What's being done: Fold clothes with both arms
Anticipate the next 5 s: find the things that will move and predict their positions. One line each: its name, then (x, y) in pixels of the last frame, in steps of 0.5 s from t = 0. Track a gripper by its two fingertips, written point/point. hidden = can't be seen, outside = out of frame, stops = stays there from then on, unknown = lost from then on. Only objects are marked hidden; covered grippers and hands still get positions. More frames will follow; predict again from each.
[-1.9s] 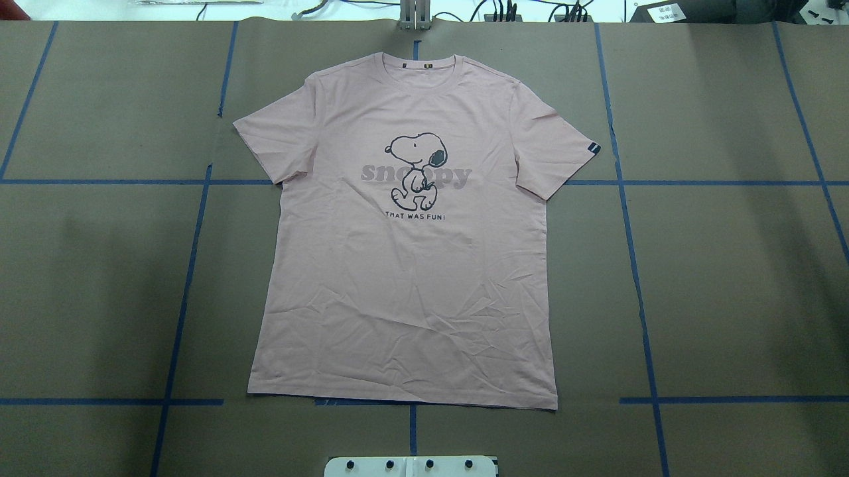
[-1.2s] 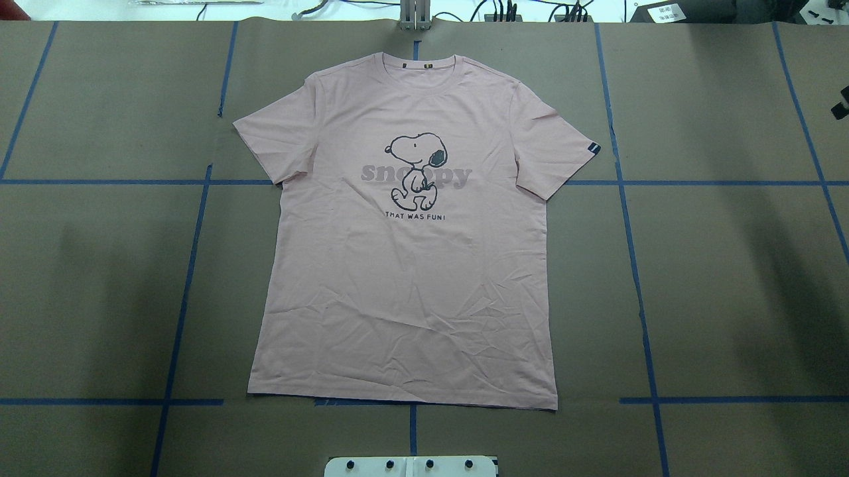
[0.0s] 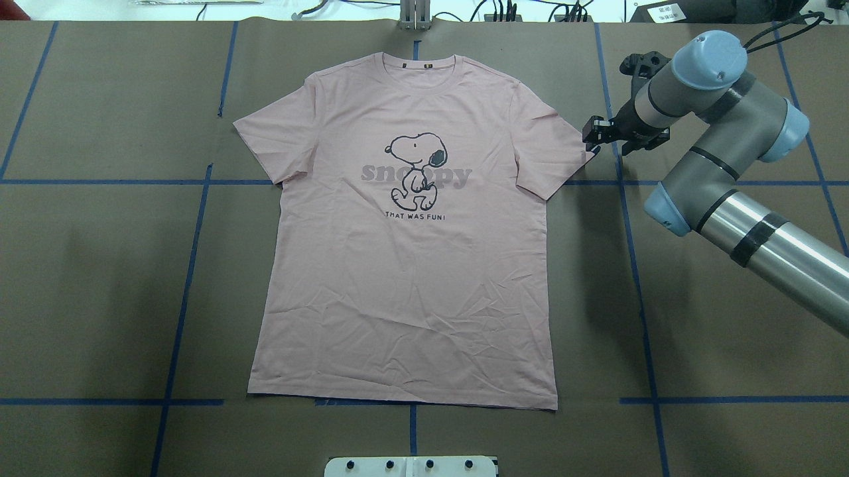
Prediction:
robot's left gripper: outside outside outside outside outside outside outside outside outside/(1, 125) (127, 129)/(164, 135) (198, 125)/(232, 130)
robot's right gripper: (587, 148)/(621, 152) (582, 147)/(611, 150) (591, 151)/(594, 152) (569, 137)/(570, 137) (506, 122)/(507, 122) (475, 114)/(502, 119) (460, 101)/(503, 109) (459, 93)/(503, 103) (520, 80)/(562, 92) (625, 65)/(665, 77) (662, 70)/(701, 81)

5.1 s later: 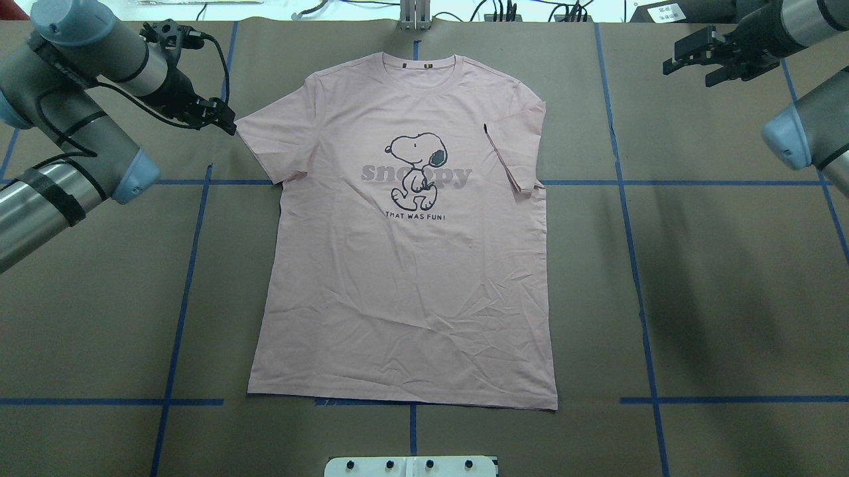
robot's left gripper: (203, 127)/(236, 132) (222, 126)/(249, 129) (223, 130)/(248, 134) (225, 132)/(250, 135) (229, 130)/(252, 133) (236, 129)/(252, 132) (266, 117)/(266, 117) (329, 121)/(329, 121) (349, 118)/(350, 118) (338, 124)/(368, 121) (289, 154)/(322, 151)
robot's right gripper: (663, 71)/(702, 82) (668, 75)/(707, 85) (669, 75)/(708, 86) (668, 74)/(707, 85) (668, 73)/(707, 84) (668, 74)/(708, 85) (664, 72)/(704, 82) (663, 71)/(704, 78) (655, 74)/(696, 79) (610, 86)/(651, 96) (517, 187)/(558, 207)

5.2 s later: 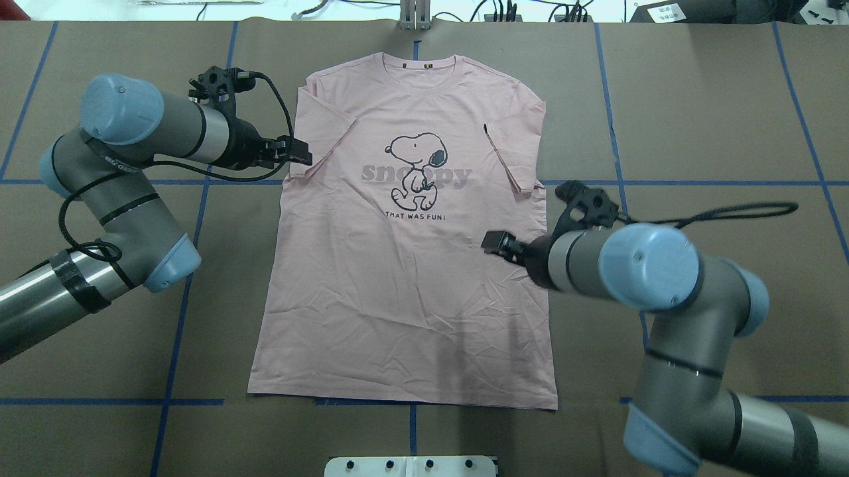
pink Snoopy T-shirt: (413, 237) (413, 237) (413, 237) (413, 237) (413, 237) (413, 237) (413, 237) (413, 237) (413, 237) (414, 240) (419, 253)
robot's left gripper: (278, 163)/(312, 160) (265, 172)/(302, 169) (265, 192)/(302, 188) (263, 195)/(300, 190) (260, 197)/(298, 192) (259, 202)/(297, 197) (267, 306)/(309, 291) (244, 400)/(286, 380) (241, 406)/(280, 387) (245, 398)/(273, 385) (264, 391)/(265, 391)
robot's right gripper: (491, 244)/(533, 266) (512, 354)/(548, 374) (528, 386)/(563, 407) (533, 394)/(561, 411) (538, 396)/(559, 408) (546, 400)/(547, 400) (544, 396)/(545, 397) stops

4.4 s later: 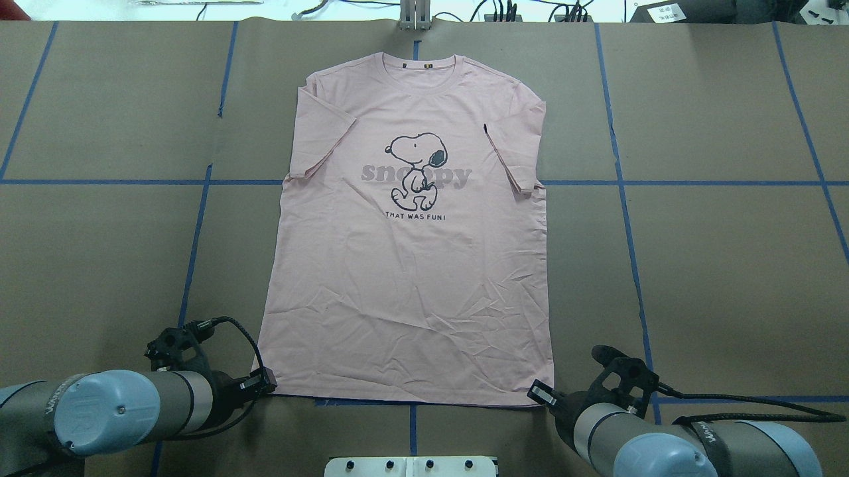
pink Snoopy T-shirt: (413, 237) (418, 250) (423, 263) (427, 264) (425, 229) (423, 195) (423, 185) stops
robot's left gripper: (244, 399)/(274, 384) (262, 391)/(263, 391) (271, 408)/(272, 408) (268, 430)/(269, 430) (300, 274)/(300, 274) (295, 161)/(295, 161) (289, 118)/(290, 118) (292, 122)/(292, 122) (295, 119)/(304, 115) stops
robot's right gripper: (546, 393)/(547, 394) (546, 393)/(547, 393) (587, 403)/(588, 403) (604, 374)/(605, 375) (547, 231)/(547, 232) (548, 131)/(549, 132) (548, 100)/(548, 100) (540, 109)/(542, 109) (537, 107)/(543, 109) (534, 134)/(545, 139) (537, 213)/(557, 224)

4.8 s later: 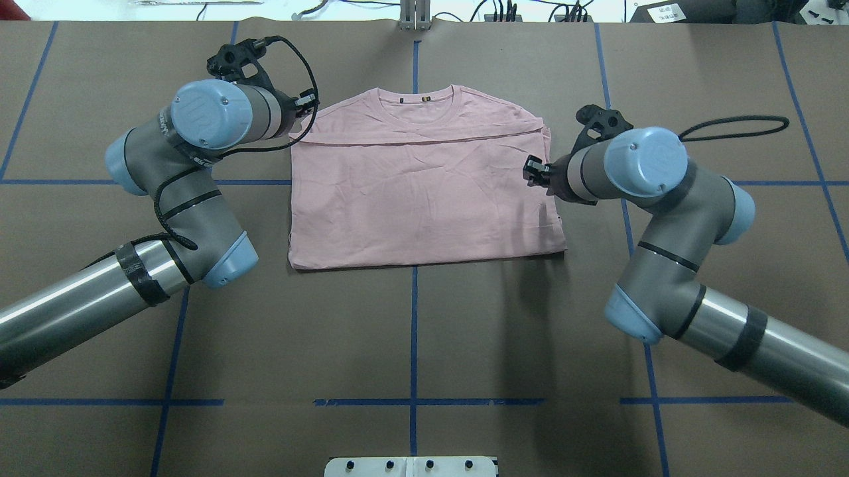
pink Snoopy T-shirt: (423, 182) (423, 182) (423, 182) (430, 188) (442, 200) (455, 214) (492, 299) (499, 315) (504, 328) stops
robot's left gripper: (295, 116)/(307, 110) (292, 118)/(305, 112) (291, 120)/(304, 114) (290, 122)/(303, 115) (288, 122)/(302, 116) (293, 124)/(306, 117) (306, 143)/(320, 136) (317, 193)/(332, 184) (318, 301)/(342, 289) (325, 334)/(351, 322) (329, 336)/(355, 325)
robot's right gripper: (532, 184)/(547, 192) (542, 243)/(564, 255) (545, 249)/(567, 260) (555, 250)/(559, 253) (559, 246)/(559, 246) (584, 311)/(584, 311) (591, 449)/(591, 449) outside (582, 303)/(627, 326) (578, 224)/(620, 249) (579, 219)/(622, 244)

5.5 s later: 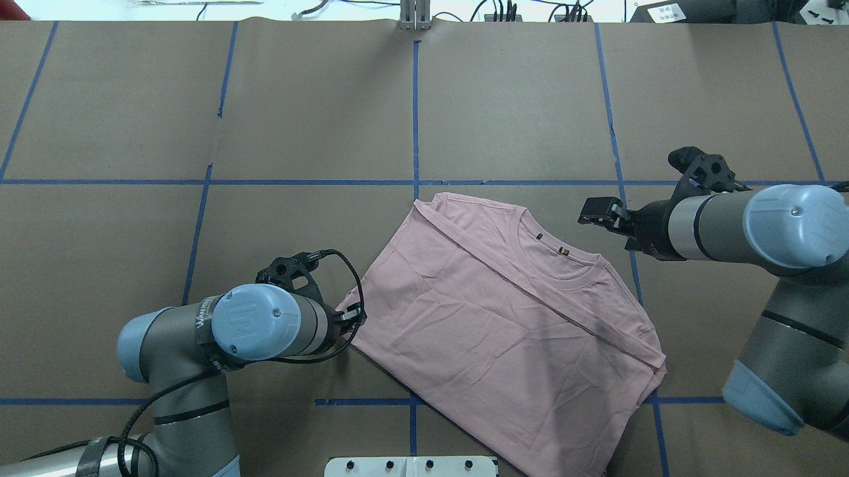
pink Snoopy T-shirt: (505, 331) (504, 329) (479, 307) (449, 276) (427, 247) (418, 236) stops
robot's left gripper: (332, 335)/(353, 325) (341, 323)/(341, 322) (329, 267)/(329, 267) (332, 142)/(332, 142) (344, 95)/(355, 90) (325, 118)/(345, 108) (323, 122)/(342, 112) stops
robot's right gripper: (582, 218)/(624, 243) (584, 219)/(627, 243) (583, 218)/(626, 243) (577, 217)/(620, 242) (534, 234)/(577, 258) (471, 288)/(511, 310) (459, 322)/(489, 339) (462, 332)/(492, 349) (463, 337)/(496, 356) stops

